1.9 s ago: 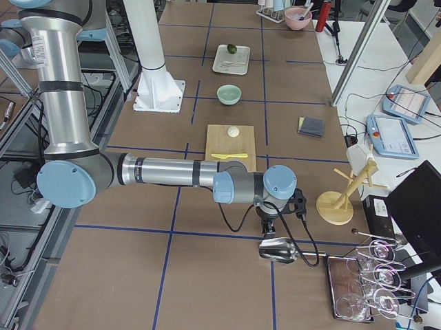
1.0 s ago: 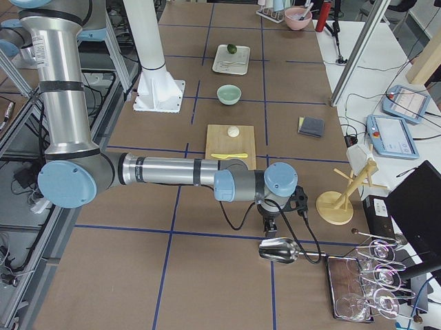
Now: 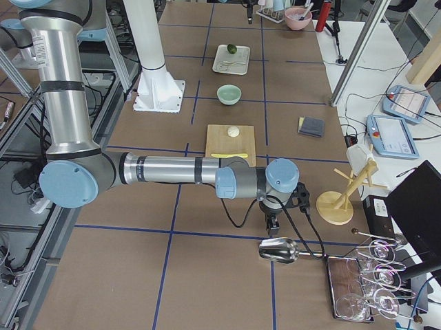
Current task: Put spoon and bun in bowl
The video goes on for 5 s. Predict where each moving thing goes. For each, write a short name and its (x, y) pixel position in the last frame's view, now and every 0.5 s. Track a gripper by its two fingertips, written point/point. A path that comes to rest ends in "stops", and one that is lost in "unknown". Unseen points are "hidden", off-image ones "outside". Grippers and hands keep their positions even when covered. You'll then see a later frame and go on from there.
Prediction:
robot's left gripper: (249, 21)/(249, 25) (245, 42)/(245, 47) (242, 53)/(242, 59) (239, 58)/(239, 65) (236, 60)/(237, 66) (236, 61)/(236, 66) (236, 63)/(236, 65) (236, 59)/(236, 61) (237, 59)/(238, 60) (238, 62)/(238, 63) (238, 64)/(239, 65)
robot's right gripper: (264, 204)/(269, 228) (266, 199)/(271, 223) (269, 178)/(270, 201) (267, 158)/(266, 180) (265, 150)/(263, 171) (261, 140)/(259, 159) (260, 131)/(257, 149) (256, 122)/(253, 138) (247, 120)/(244, 135) (235, 122)/(233, 136) (233, 125)/(231, 138)

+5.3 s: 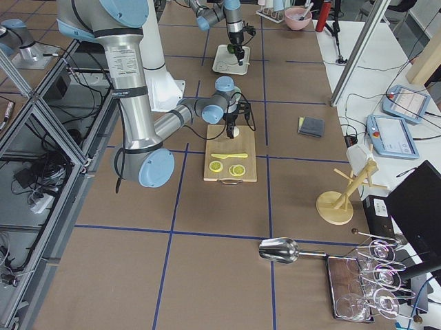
white bun: (233, 131) (234, 131) (237, 130) (239, 127) (237, 118) (232, 108) (228, 97) stops
white spoon: (236, 64) (237, 74) hidden hidden hidden hidden (234, 91) stops
robot's left gripper: (239, 65)/(240, 66) (239, 76)/(240, 77) (234, 82)/(235, 83) (234, 85)/(235, 86) (241, 75)/(247, 79) (248, 56)/(252, 61) (257, 34)/(260, 40) (263, 19)/(265, 26) (266, 5)/(266, 13) outside/(263, 2) outside
robot's right gripper: (233, 126)/(232, 138) (234, 130)/(233, 135) (237, 129)/(237, 132) (240, 127)/(239, 130) (241, 121)/(240, 124) (239, 103)/(239, 106) (231, 91)/(230, 94) (230, 87)/(228, 94) (230, 79)/(228, 93) (237, 83)/(235, 96) (247, 104)/(248, 118)

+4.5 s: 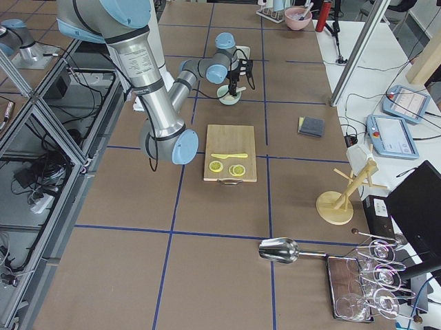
robot's left gripper: outside/(263, 2) outside outside outside outside outside outside stops
robot's right gripper: (237, 82)/(235, 96) (247, 103)/(248, 117) (259, 137)/(263, 154) (261, 182)/(267, 203) (255, 212)/(261, 236) (244, 222)/(247, 248) (242, 221)/(244, 246) (244, 218)/(244, 243) stops

